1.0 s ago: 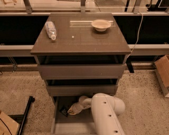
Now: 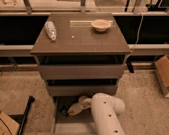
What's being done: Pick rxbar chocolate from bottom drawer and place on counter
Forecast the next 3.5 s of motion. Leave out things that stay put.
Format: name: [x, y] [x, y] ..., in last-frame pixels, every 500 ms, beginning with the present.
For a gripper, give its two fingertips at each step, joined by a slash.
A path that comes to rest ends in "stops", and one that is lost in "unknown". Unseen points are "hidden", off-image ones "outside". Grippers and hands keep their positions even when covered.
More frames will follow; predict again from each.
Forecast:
robot gripper: [68, 112]/[69, 114] [68, 112]/[69, 114] [68, 112]/[69, 114] [68, 112]/[69, 114] [68, 113]/[69, 115] [68, 114]/[70, 116] [68, 115]/[70, 117] [67, 118]/[68, 120]

